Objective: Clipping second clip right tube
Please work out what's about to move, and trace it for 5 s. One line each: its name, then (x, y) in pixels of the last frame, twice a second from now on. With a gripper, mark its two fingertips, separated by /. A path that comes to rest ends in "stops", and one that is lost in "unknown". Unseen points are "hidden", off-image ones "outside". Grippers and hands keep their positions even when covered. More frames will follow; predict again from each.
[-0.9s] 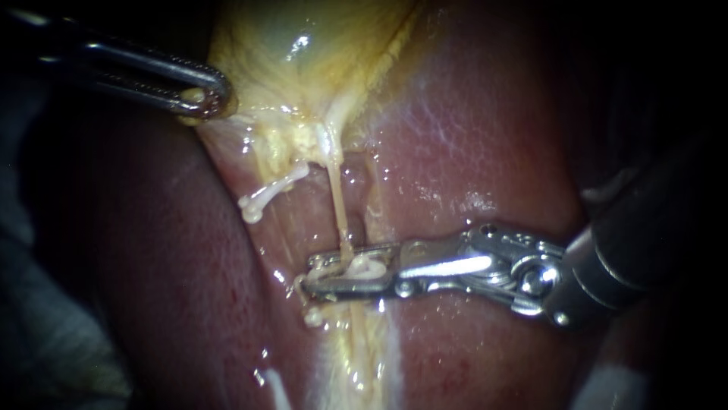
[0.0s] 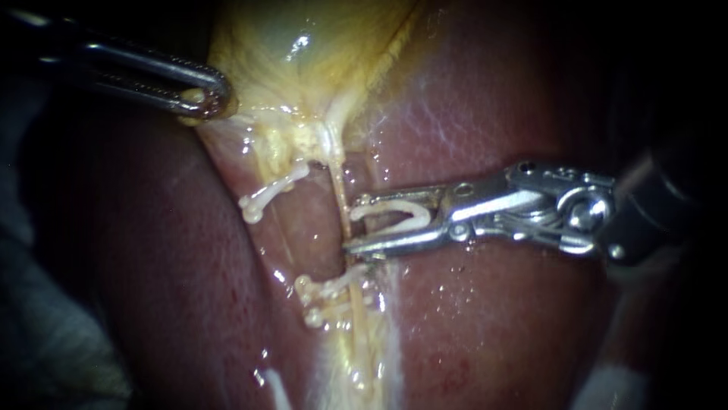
white surgical clip: (392, 221) (388, 232) (383, 243) (390, 240) (374, 232) (362, 249) (350, 266) (342, 282) (349, 295) (349, 300) (344, 300)
right gripper: (357, 202)/(346, 247) (355, 214)/(346, 261) (353, 227)/(347, 274) (363, 227)/(357, 269) (349, 220)/(337, 260) (335, 236)/(326, 277) (321, 253)/(315, 295) (310, 269)/(307, 312) (311, 282)/(315, 327) (310, 288)/(314, 334) (304, 289)/(308, 332)

